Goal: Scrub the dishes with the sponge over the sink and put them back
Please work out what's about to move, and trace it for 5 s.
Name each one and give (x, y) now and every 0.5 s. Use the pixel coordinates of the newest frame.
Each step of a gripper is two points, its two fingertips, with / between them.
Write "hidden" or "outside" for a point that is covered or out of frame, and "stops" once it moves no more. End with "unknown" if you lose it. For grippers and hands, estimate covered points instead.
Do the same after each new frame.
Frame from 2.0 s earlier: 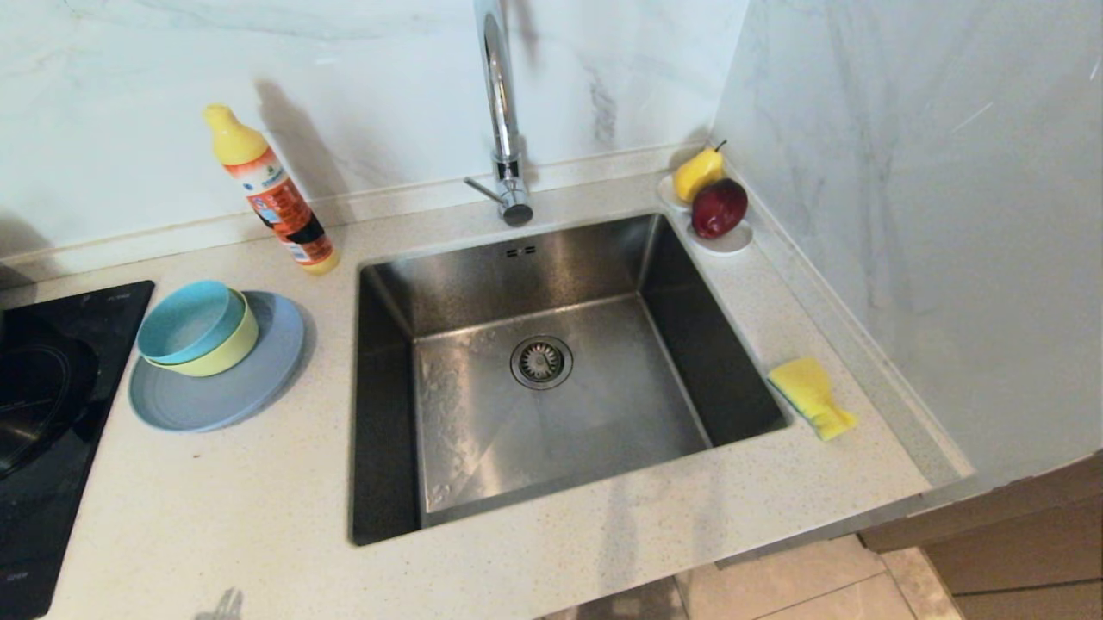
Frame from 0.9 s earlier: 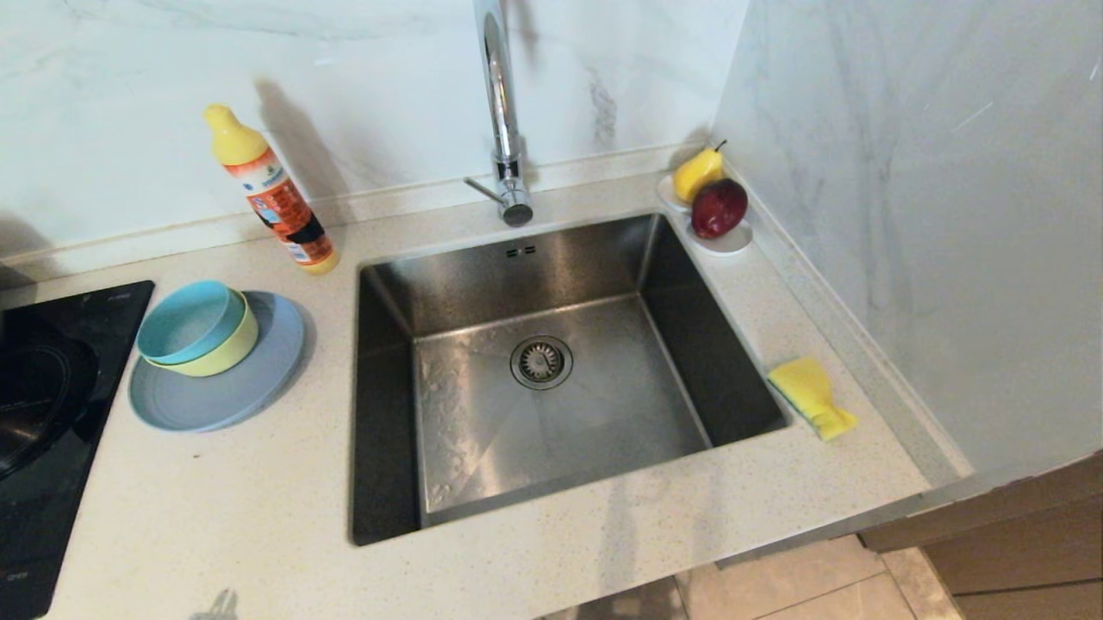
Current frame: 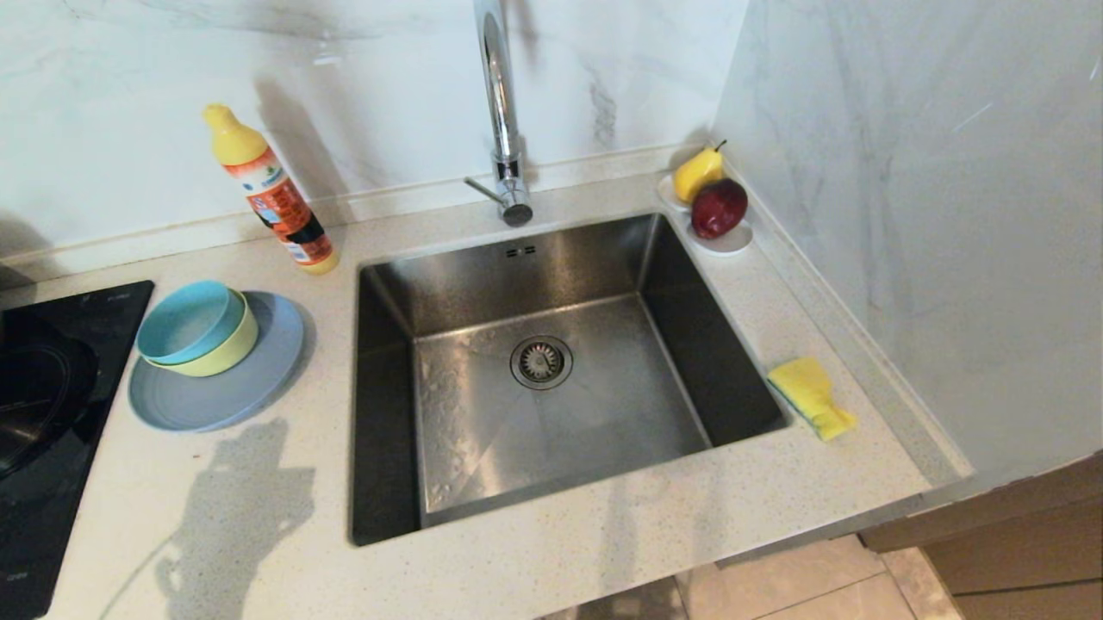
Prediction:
robot's left gripper: outside (173, 286)/(174, 286) (258, 259)/(259, 259) (258, 256)/(282, 252) (236, 249)/(301, 237) (237, 238)/(313, 221) (245, 230)/(322, 210) (259, 230)/(333, 210) (266, 226)/(338, 206) (272, 230)/(342, 210) (288, 219)/(325, 208)

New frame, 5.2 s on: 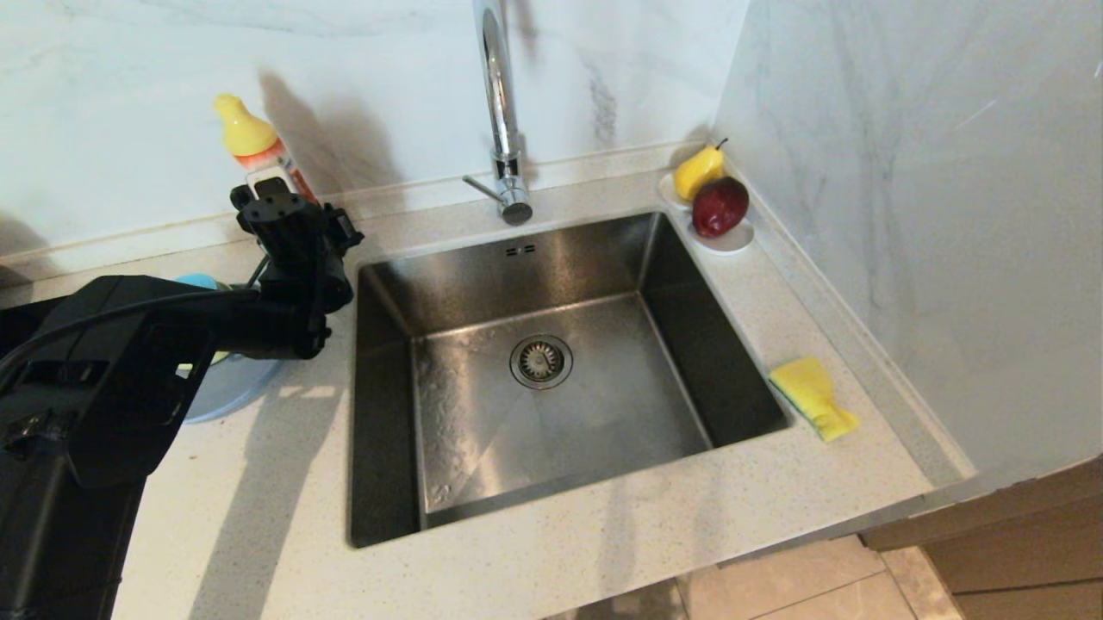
yellow and orange dish soap bottle: (281, 183) (271, 169) (240, 126) (220, 79) (201, 32) (281, 19) (438, 57) (622, 173) (806, 289) (873, 408) (854, 472)
robot's left gripper: (291, 219)/(324, 209) (282, 209)/(316, 198) (255, 170)/(294, 157) (222, 95)/(275, 79) outside outside outside (697, 166)/(801, 208) (751, 330)/(826, 389) (766, 416)/(816, 475) (749, 456)/(787, 515)

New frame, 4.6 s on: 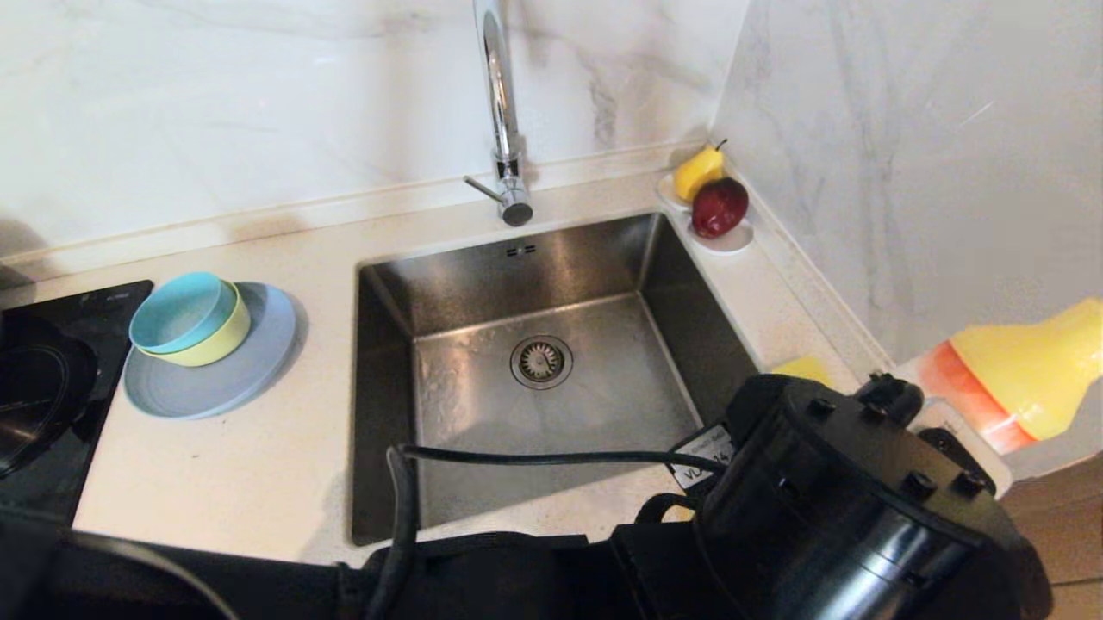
yellow and orange dish soap bottle: (870, 432) (849, 481) (810, 518) (781, 526) (753, 534) (727, 524) (702, 501) (688, 482) (688, 464) (681, 443) (685, 435)
robot's left gripper: (762, 431)/(809, 491) (743, 464)/(779, 524) (713, 492)/(741, 552) (693, 514)/(712, 574) (665, 517)/(678, 577) (659, 498)/(670, 555) (650, 475)/(659, 525) (638, 470)/(648, 517) (648, 423)/(658, 466) (648, 407)/(654, 450) (651, 392)/(656, 435)

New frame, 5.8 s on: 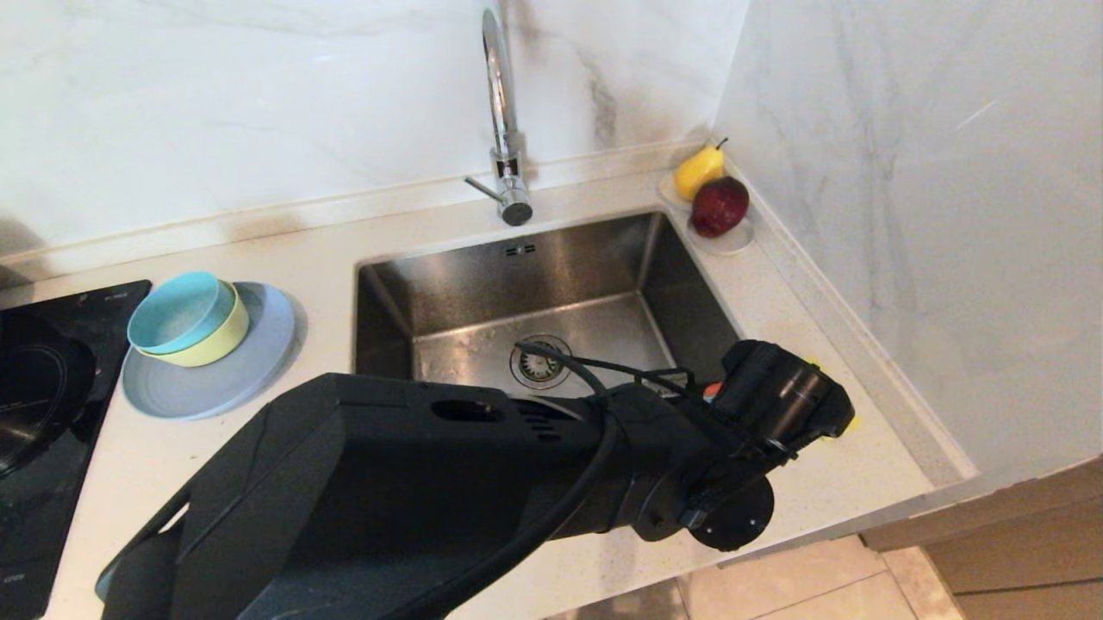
yellow and orange dish soap bottle: (693, 422) (700, 420) (709, 413) (712, 408) (708, 396) (700, 374) (709, 355) (708, 346) (714, 347) (721, 356) (722, 369)
robot's left gripper: (646, 382)/(649, 424) (645, 387)/(647, 427) (658, 382)/(662, 420) (656, 383)/(658, 421) (652, 378)/(654, 415) (642, 353)/(646, 389) (649, 333)/(653, 368) (646, 322)/(653, 358) (649, 324)/(655, 359) (663, 328)/(665, 364) (661, 339)/(662, 375)

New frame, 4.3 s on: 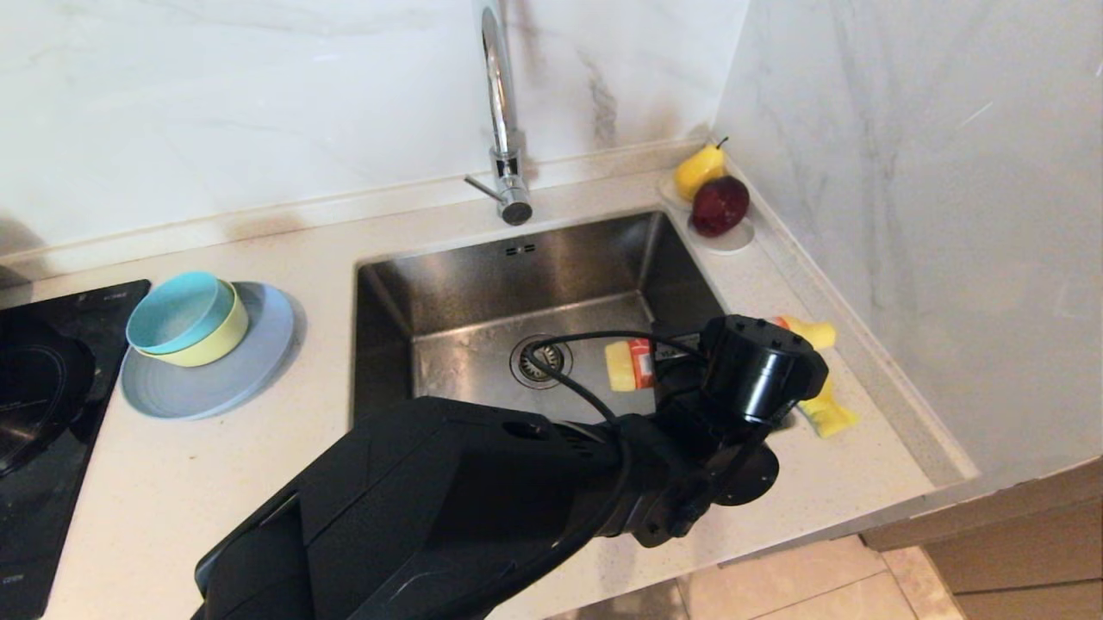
yellow and orange dish soap bottle: (719, 351) (724, 363) (720, 375) (718, 378) (720, 379) (725, 380) (727, 379) (727, 383) (729, 384) (733, 383) (738, 377)
robot's left gripper: (657, 325)/(661, 362) (663, 333)/(664, 369) (661, 345)/(660, 381) (659, 348)/(657, 383) (662, 347)/(657, 383) (669, 347)/(664, 384) (671, 345)/(666, 382) (667, 349)/(663, 385) (668, 353)/(665, 389) (670, 356)/(671, 392) (675, 361)/(687, 394)

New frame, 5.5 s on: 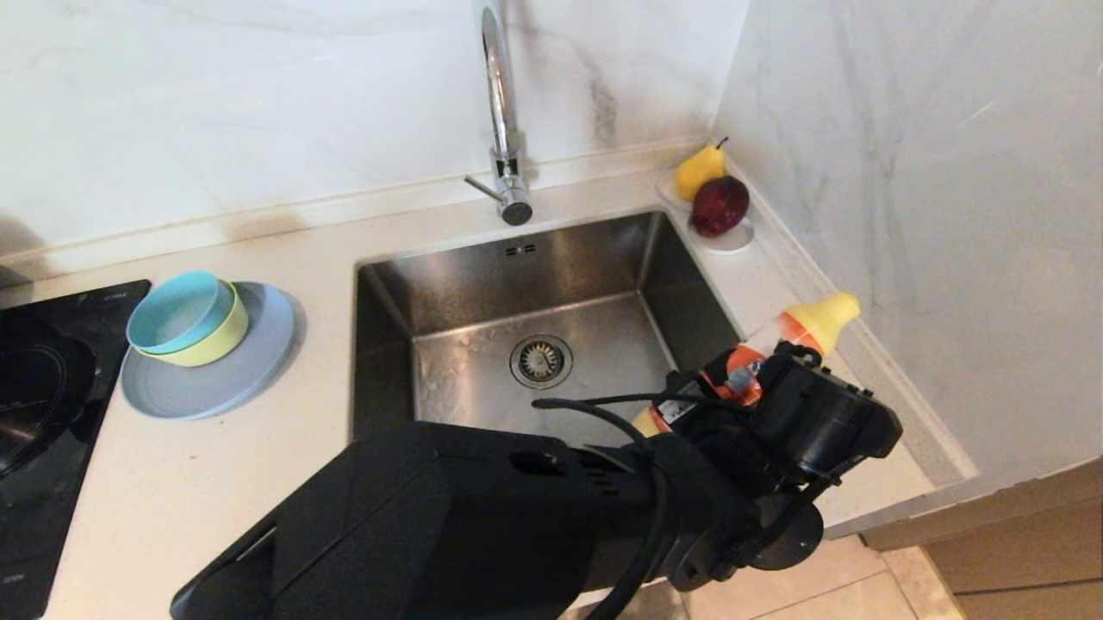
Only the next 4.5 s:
yellow and orange dish soap bottle: (745, 370) (785, 307) (805, 209) (699, 85) (563, 15) hidden hidden (76, 14) (103, 78) (153, 133)
robot's left gripper: (676, 375)/(701, 406) (707, 337)/(747, 367) (729, 269)/(784, 294) (666, 122)/(736, 133) outside outside outside outside (123, 128)/(185, 117) (181, 207)/(233, 193)

